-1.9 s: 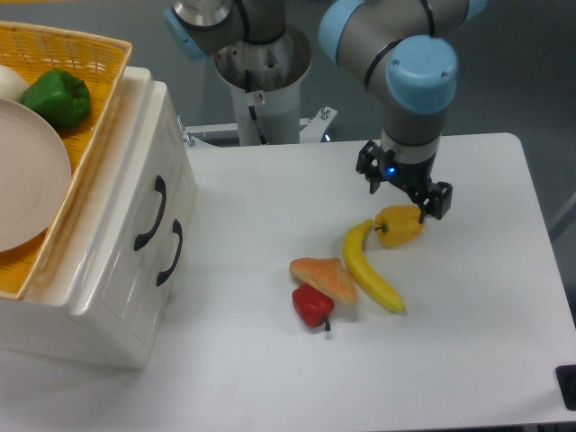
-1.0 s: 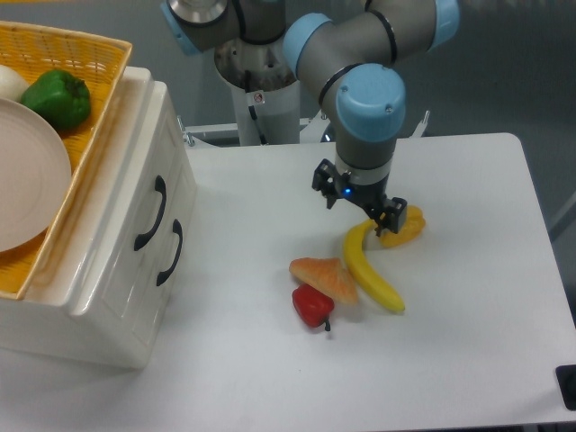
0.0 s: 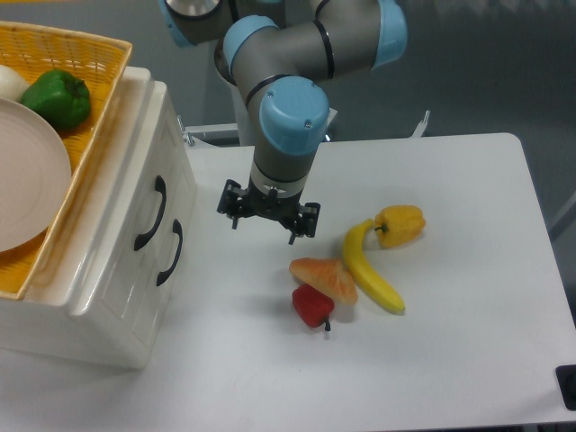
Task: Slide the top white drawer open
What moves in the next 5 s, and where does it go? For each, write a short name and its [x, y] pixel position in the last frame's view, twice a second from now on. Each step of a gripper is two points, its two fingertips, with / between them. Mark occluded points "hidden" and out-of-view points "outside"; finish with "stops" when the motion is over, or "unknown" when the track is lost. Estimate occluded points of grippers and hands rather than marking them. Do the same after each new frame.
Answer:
gripper: [289, 239]/[237, 224] [255, 240]/[203, 227] [228, 234]/[176, 220] [218, 227]/[166, 212] [210, 226]/[158, 211] [211, 226]/[158, 210] [207, 225]/[155, 209] [205, 226]/[154, 211] [206, 228]/[155, 212] [211, 228]/[160, 213] [217, 229]/[166, 214]

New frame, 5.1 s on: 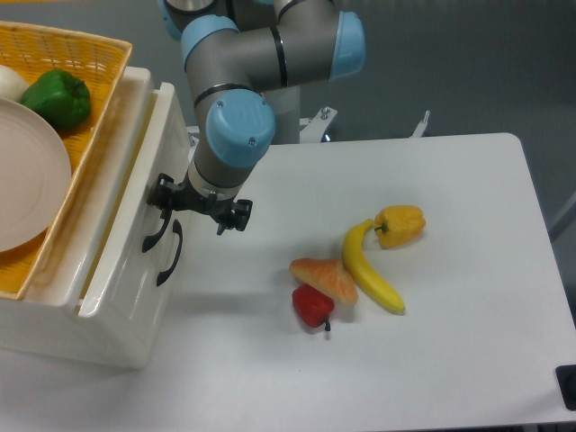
white drawer with black handle: [79, 207] [92, 208] [105, 210] [109, 211] [113, 212] [114, 212] [114, 211] [117, 210] [126, 209] [135, 209] [145, 209]
gripper: [217, 229]/[166, 214] [233, 230]/[181, 216] [246, 232]/[193, 220] [252, 235]/[199, 223] [253, 237]/[201, 224] [255, 238]/[203, 225] [252, 238]/[200, 225] [257, 239]/[205, 223] [264, 239]/[213, 222] [276, 238]/[225, 220] [287, 238]/[235, 222]

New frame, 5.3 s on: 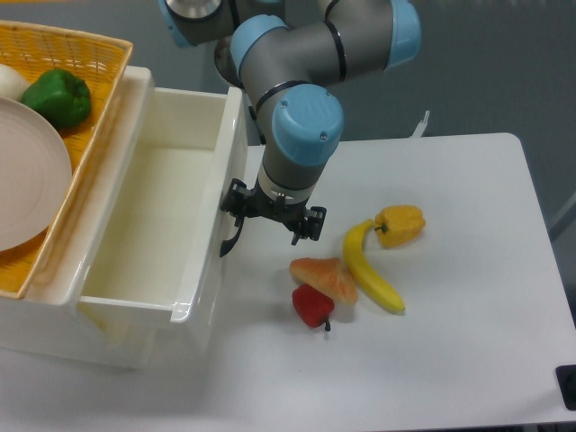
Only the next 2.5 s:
white drawer with black handle: [150, 210] [161, 210] [172, 210] [178, 211] [180, 213] [176, 218]
gripper: [292, 239]/[240, 222] [303, 240]/[251, 223] [318, 238]/[266, 222] [325, 237]/[273, 222] [324, 240]/[272, 225] [319, 244]/[268, 229]

